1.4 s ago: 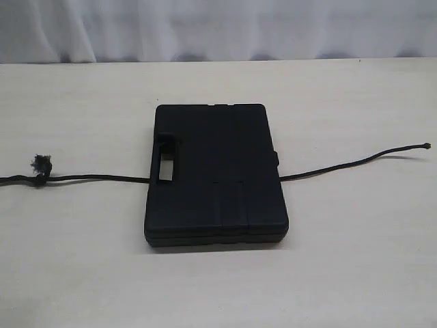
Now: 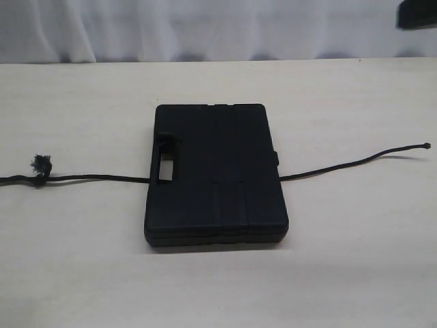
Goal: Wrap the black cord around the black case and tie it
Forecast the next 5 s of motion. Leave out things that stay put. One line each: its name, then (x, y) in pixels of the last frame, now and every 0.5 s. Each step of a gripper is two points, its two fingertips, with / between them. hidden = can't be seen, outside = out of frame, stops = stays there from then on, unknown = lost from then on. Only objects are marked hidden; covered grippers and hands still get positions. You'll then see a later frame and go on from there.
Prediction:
black plastic case: (216, 174) (216, 174) (216, 174) (216, 174) (216, 174) (213, 171) (209, 160) (211, 145) (181, 117) (185, 114) (189, 112)
black cord: (213, 180) (213, 180) (213, 180) (213, 180) (213, 180) (212, 179) (208, 175) (200, 176) (180, 181) (182, 179) (184, 177)
robot's right gripper: (392, 22)/outside (225, 95)/(263, 92) (118, 138)/(155, 124) (109, 171)/(142, 153) (139, 165)/(169, 153) (140, 176)/(166, 165) (151, 169)/(160, 165) (154, 143)/(165, 141) (140, 55)/(148, 63) (179, 73)/(186, 80) (158, 43)/(164, 52)

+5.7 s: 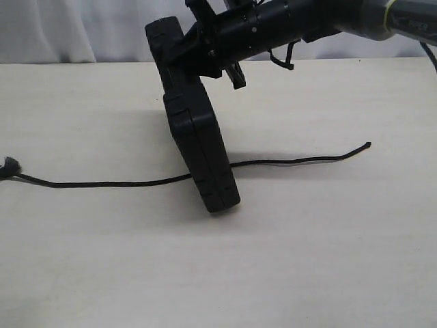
black plastic case: (193, 118) (134, 165) (133, 171) (133, 171) (133, 171) (133, 171) (133, 171) (133, 171) (126, 172) (143, 156) (156, 146)
robot's left gripper: outside outside outside outside outside outside (28, 173)/(54, 165) (58, 175)/(80, 167) (69, 165)/(78, 162) (88, 134)/(98, 131) (106, 110)/(116, 104)
robot's right gripper: (164, 59)/(172, 71) (197, 53)/(205, 64) (190, 63)/(213, 62) (189, 86)/(214, 82) (190, 88)/(215, 83) (196, 98)/(220, 92) (197, 99)/(222, 94) (197, 103)/(221, 97) (195, 99)/(219, 93) (196, 99)/(221, 93) (221, 128)/(225, 127)

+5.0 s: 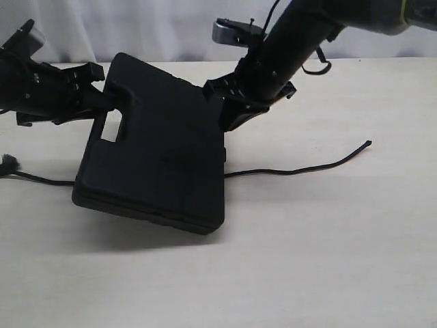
black plastic case: (156, 146) (182, 152) (199, 147) (202, 147) (208, 157) (215, 172) (212, 179) (212, 179) (212, 177) (213, 176) (217, 147)
black cord: (186, 181) (190, 182) (187, 183) (185, 183) (177, 188) (166, 197) (164, 198) (164, 198) (163, 197) (164, 196) (164, 185)
robot's left gripper: (106, 110)/(116, 104) (159, 91)/(168, 85) (200, 76)/(201, 76) (209, 81)/(210, 80) (225, 94)/(226, 94) (227, 127)/(227, 127) (192, 99)/(192, 99) (171, 109)/(171, 109) (170, 107)/(170, 107) (164, 116)/(164, 116) (162, 113)/(162, 113)
robot's right gripper: (221, 128)/(225, 127) (234, 149)/(236, 148) (240, 149)/(242, 148) (241, 149)/(243, 149) (240, 113)/(254, 110) (229, 93)/(246, 93) (259, 109)/(280, 102) (234, 131)/(251, 124) (231, 134)/(244, 127) (242, 144)/(256, 134) (253, 111)/(260, 107)

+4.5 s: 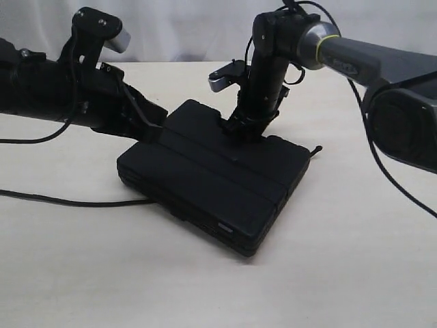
black plastic case: (213, 176) (217, 147) (220, 117) (218, 120) (212, 127) (199, 131) stops
black cord: (164, 196) (164, 185) (164, 174) (167, 173) (169, 174) stops
robot's left gripper: (164, 116)/(164, 116) (162, 113)/(162, 113) (163, 115)/(163, 115) (167, 121)/(167, 121) (149, 124)/(149, 124) (136, 117)/(136, 117) (138, 116)/(138, 116) (158, 99)/(158, 99) (195, 123)/(195, 123) (212, 115)/(212, 115) (212, 116)/(212, 116)
robot's right gripper: (242, 144)/(256, 134) (253, 111)/(260, 107) (240, 71)/(254, 70) (231, 74)/(246, 69) (214, 82)/(230, 79) (182, 88)/(199, 87) (181, 87)/(198, 87) (182, 87)/(199, 87) stops

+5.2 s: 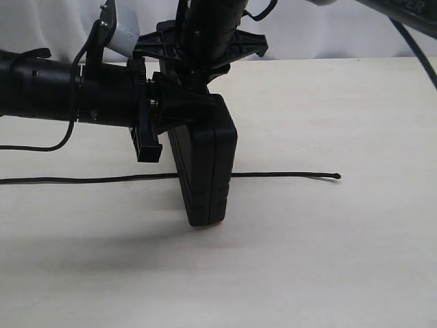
robot's left gripper: (211, 117)/(211, 117) (211, 118)/(211, 118) (211, 118)/(211, 118) (211, 118)/(211, 118) (211, 116)/(211, 117) (157, 77)/(170, 103) (67, 40)/(96, 57) (18, 44)/(53, 56) (33, 54)/(66, 65) (38, 65)/(70, 74) outside
robot's right gripper: (181, 83)/(200, 82) (184, 80)/(203, 79) (176, 65)/(203, 65) (182, 76)/(203, 75) (184, 75)/(201, 75) (185, 75)/(202, 74) (185, 75)/(202, 74) (185, 75)/(203, 74) (196, 72)/(213, 73) stops

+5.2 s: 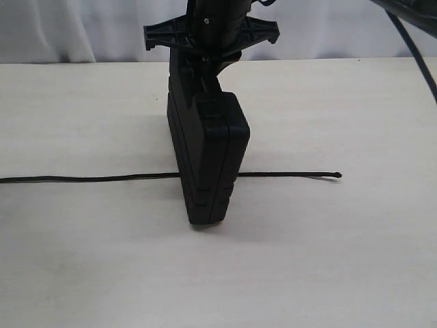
black cord: (170, 176) (170, 176) (170, 176) (167, 178) (154, 178) (149, 178) (148, 178) (143, 179) stops
robot's left gripper: outside (50, 1)/outside outside (49, 170)/(50, 175) (130, 138)/(138, 139) (36, 131)/(64, 140) (20, 178)/(35, 201) (84, 165)/(90, 166) (75, 134)/(97, 137) (17, 191)/(43, 204) (31, 206)/(49, 210)

